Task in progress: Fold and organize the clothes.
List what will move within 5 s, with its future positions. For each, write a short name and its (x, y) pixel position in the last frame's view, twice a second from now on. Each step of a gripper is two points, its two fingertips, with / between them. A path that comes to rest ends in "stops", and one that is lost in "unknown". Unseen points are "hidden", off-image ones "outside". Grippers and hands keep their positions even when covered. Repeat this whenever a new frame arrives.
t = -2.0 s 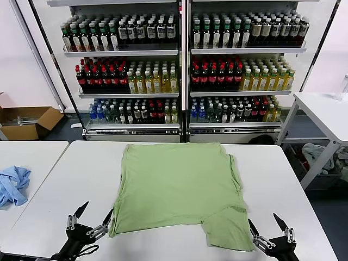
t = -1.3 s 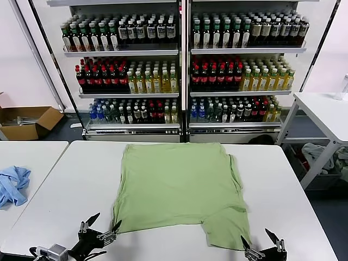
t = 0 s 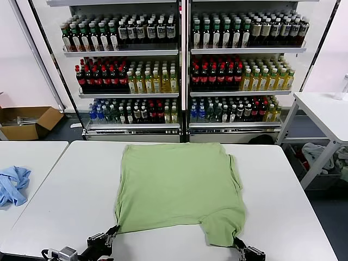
green polo shirt: (180, 190) (178, 189) (177, 188) (177, 181) (176, 174) (175, 172) (175, 172) (175, 172) (175, 173) (176, 179) (177, 189)
robot's left gripper: (118, 222)/(119, 223) (115, 217)/(116, 218) (115, 207)/(116, 208) (114, 187)/(115, 188) (115, 175)/(116, 176) (106, 171)/(116, 174) (107, 182)/(126, 186) (115, 190)/(126, 193) (121, 194)/(122, 194) (119, 200)/(120, 200) (112, 217)/(113, 217)
robot's right gripper: (228, 234)/(227, 235) (227, 232)/(226, 233) (227, 213)/(225, 214) (233, 182)/(232, 183) (226, 163)/(224, 164) (235, 156)/(222, 158) (247, 181)/(226, 184) (238, 192)/(227, 194) (232, 197)/(231, 197) (232, 208)/(231, 208) (240, 229)/(238, 229)

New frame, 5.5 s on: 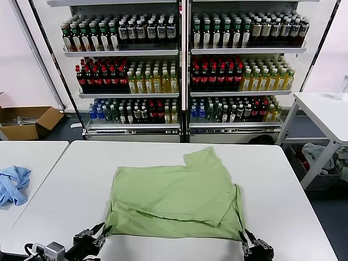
green polo shirt: (177, 200) (177, 200) (177, 200) (177, 200) (177, 200) (177, 200) (177, 199) (177, 198) (177, 197) (177, 202) (177, 207)
robot's left gripper: (99, 221)/(110, 225) (90, 198)/(110, 207) (98, 176)/(116, 184) (106, 162)/(122, 168) (114, 160)/(129, 165) (116, 165)/(131, 169) (121, 170)/(128, 172) (125, 167)/(126, 167) (122, 161)/(123, 161) (117, 169)/(118, 170) (119, 188)/(120, 189)
robot's right gripper: (253, 226)/(241, 229) (261, 184)/(239, 189) (238, 150)/(220, 155) (227, 143)/(211, 147) (222, 146)/(207, 150) (217, 149)/(203, 154) (213, 153)/(207, 155) (211, 148)/(209, 148) (215, 144)/(214, 144) (223, 164)/(221, 164) (232, 193)/(230, 194)

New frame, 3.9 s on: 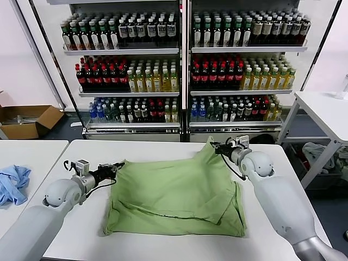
green polo shirt: (177, 196) (177, 201) (177, 206) (177, 211) (177, 211) (177, 211) (178, 211) (170, 210) (156, 206) (142, 203) (129, 199)
robot's left gripper: (123, 161)/(124, 162) (117, 167)/(118, 167) (119, 184)/(120, 184) (115, 191)/(121, 196) (107, 189)/(126, 195) (103, 205)/(123, 206) (110, 212)/(117, 213) (101, 200)/(103, 200) (53, 163)/(54, 164) (88, 156)/(89, 156) (131, 178)/(132, 179)
robot's right gripper: (214, 143)/(213, 143) (221, 159)/(220, 159) (230, 189)/(228, 190) (245, 192)/(237, 194) (282, 181)/(261, 183) (296, 181)/(273, 182) (300, 178)/(276, 179) (300, 175)/(276, 177) (297, 176)/(273, 177) (295, 179)/(271, 180) (294, 184)/(271, 185)

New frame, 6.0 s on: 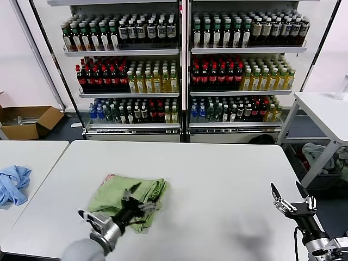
green polo shirt: (130, 201) (130, 201) (130, 201) (132, 201) (134, 202) (104, 190) (95, 186) (92, 186) (125, 184) (155, 185) (166, 193)
robot's left gripper: (137, 179)/(156, 188) (96, 170)/(117, 175) (94, 182)/(113, 183) (105, 191)/(117, 192) (113, 193)/(115, 193) (80, 177)/(82, 177) (32, 153)/(34, 153) (100, 178)/(101, 178) (148, 177)/(150, 177) (165, 169)/(171, 168) (152, 164)/(167, 161)
robot's right gripper: (294, 184)/(270, 185) (291, 184)/(268, 185) (291, 183)/(267, 184) (293, 184)/(270, 185) (295, 183)/(271, 184) (294, 181)/(270, 182) (294, 181)/(271, 182) (295, 182)/(271, 183) (285, 182)/(262, 184) (253, 181)/(232, 184) (221, 191)/(201, 194)

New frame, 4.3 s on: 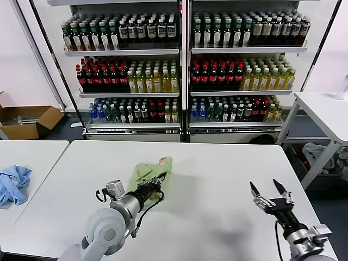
green polo shirt: (151, 182) (162, 190) (166, 193) (165, 192) (172, 191) (184, 190) (184, 190) (183, 191) (184, 191) (188, 193) (188, 193)
robot's left gripper: (164, 173)/(167, 173) (160, 165)/(172, 162) (143, 163)/(160, 159) (138, 165)/(155, 160) (134, 166)/(150, 161) (133, 167)/(149, 161) (133, 167)/(149, 161) (129, 169)/(146, 163) (127, 171)/(145, 165) stops
robot's right gripper: (268, 181)/(246, 183) (233, 185)/(213, 188) (211, 199)/(192, 203) (200, 203)/(186, 207) (201, 194)/(199, 195) (219, 183)/(213, 186) (211, 172)/(194, 178) (206, 178)/(187, 183) (209, 188)/(189, 195) (215, 209)/(194, 216) (210, 186)/(189, 193)

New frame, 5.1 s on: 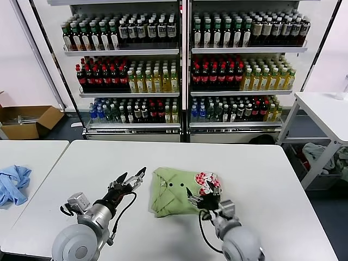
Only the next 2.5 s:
robot's left gripper: (128, 172)/(146, 167) (128, 171)/(146, 167) (122, 166)/(141, 163) (109, 159)/(129, 159) (99, 160)/(120, 161) (97, 161)/(118, 161)
robot's right gripper: (207, 184)/(186, 190) (201, 179)/(182, 187) (233, 163)/(212, 167) (287, 167)/(264, 166) (305, 177)/(280, 175) (317, 181)/(291, 177)

